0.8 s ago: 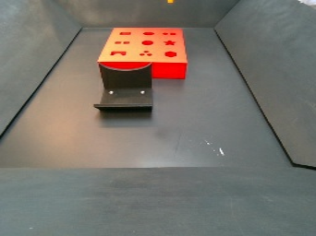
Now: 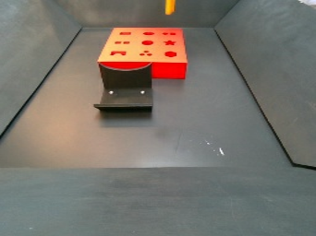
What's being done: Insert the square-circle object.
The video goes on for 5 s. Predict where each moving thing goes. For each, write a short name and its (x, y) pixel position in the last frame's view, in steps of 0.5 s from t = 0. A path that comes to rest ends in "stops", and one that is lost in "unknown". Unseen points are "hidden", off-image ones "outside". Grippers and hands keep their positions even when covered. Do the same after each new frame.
yellow two-pronged peg: (170, 6) (171, 9) (171, 10) (171, 11) (169, 12) (165, 12) (168, 13) (170, 14) stops

